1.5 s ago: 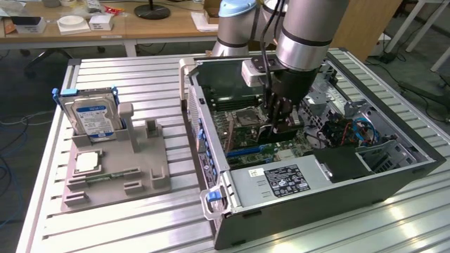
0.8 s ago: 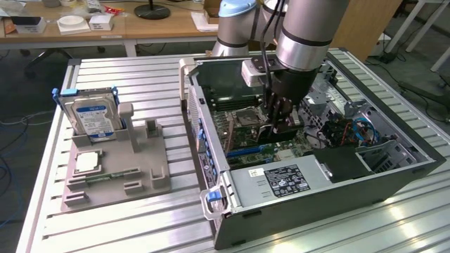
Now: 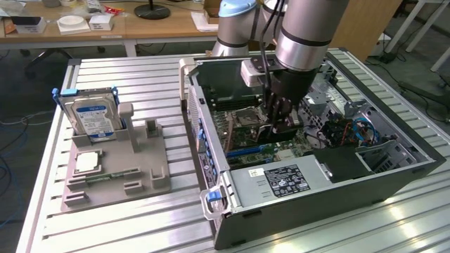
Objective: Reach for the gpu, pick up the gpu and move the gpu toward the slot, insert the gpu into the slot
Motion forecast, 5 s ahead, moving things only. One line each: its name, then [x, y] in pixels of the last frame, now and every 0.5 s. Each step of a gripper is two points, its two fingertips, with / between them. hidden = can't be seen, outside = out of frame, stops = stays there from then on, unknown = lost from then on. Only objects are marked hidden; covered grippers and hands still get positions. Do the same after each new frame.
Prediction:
black graphics card: [264, 133] [263, 132] [262, 132] [260, 132] [258, 131] [257, 131] [255, 131] stops
gripper: [269, 131]/[271, 137] [268, 130]/[271, 136] [267, 129]/[269, 135] [264, 129]/[267, 135] [263, 129]/[265, 135] [262, 129]/[264, 134] [260, 129]/[263, 135] stops

